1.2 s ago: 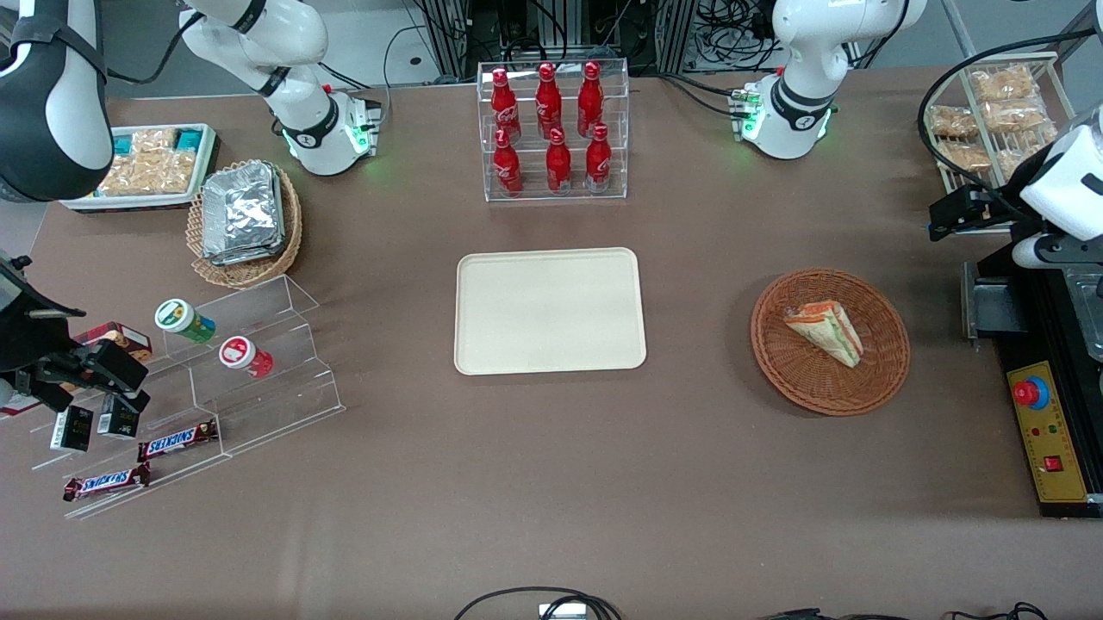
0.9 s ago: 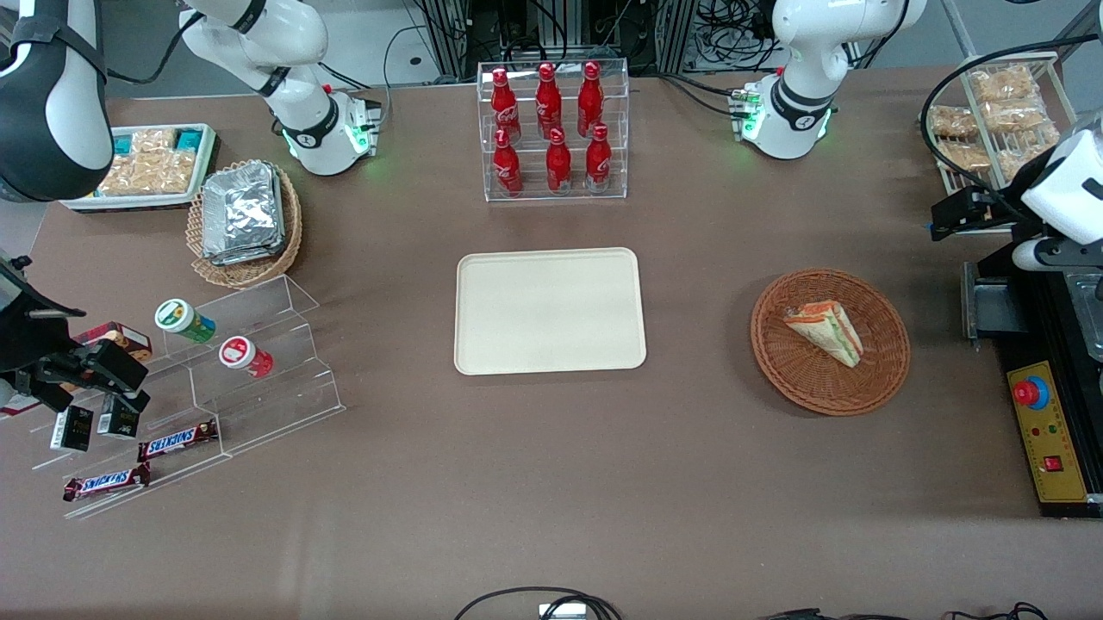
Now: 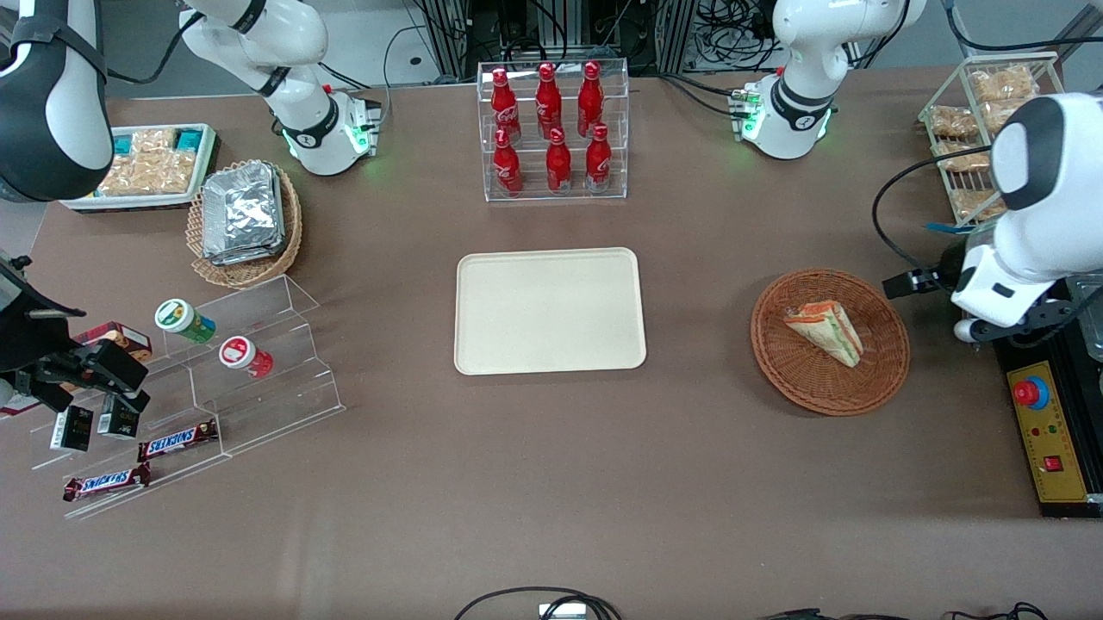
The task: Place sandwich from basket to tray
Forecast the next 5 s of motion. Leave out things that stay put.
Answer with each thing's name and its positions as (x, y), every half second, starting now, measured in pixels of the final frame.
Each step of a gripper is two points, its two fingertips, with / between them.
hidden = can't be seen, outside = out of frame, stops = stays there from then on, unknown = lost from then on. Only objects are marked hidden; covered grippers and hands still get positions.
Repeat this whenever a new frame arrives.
triangular sandwich: (827, 331) (827, 331) (827, 331) (827, 331) (827, 331) (834, 329) (848, 325) (846, 316) (826, 312) (749, 305) (700, 303)
gripper: (889, 293)/(945, 278) (847, 316)/(889, 290) (826, 320)/(862, 292) (816, 328)/(848, 299) (812, 332)/(842, 304) (818, 328)/(829, 317) (841, 319)/(847, 313) (861, 303)/(868, 298) (823, 294)/(832, 291) (737, 280)/(747, 279) (684, 274)/(693, 274)

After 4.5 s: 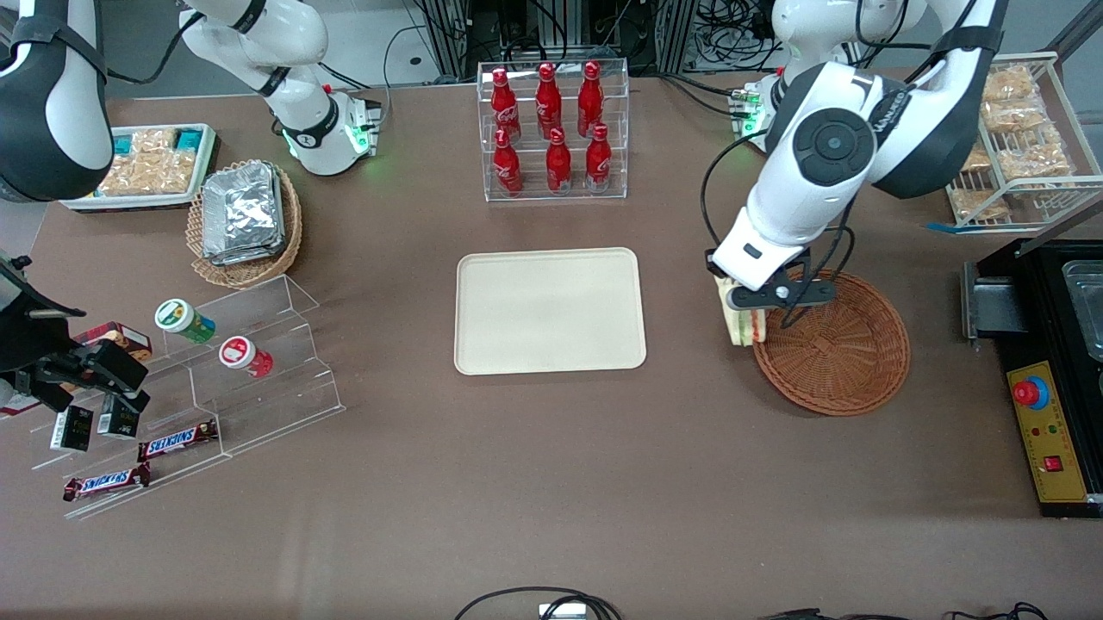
triangular sandwich: (743, 305) (696, 303) (650, 301) (606, 300) stops
gripper: (734, 279)/(743, 278) (679, 274)/(688, 274) (622, 283)/(630, 283) (598, 284)/(606, 284) (592, 284)/(601, 284) (577, 287)/(615, 287) (610, 330)/(658, 319) (677, 361)/(728, 336) (769, 340)/(825, 316) (877, 281)/(944, 269) (941, 245)/(1014, 247)

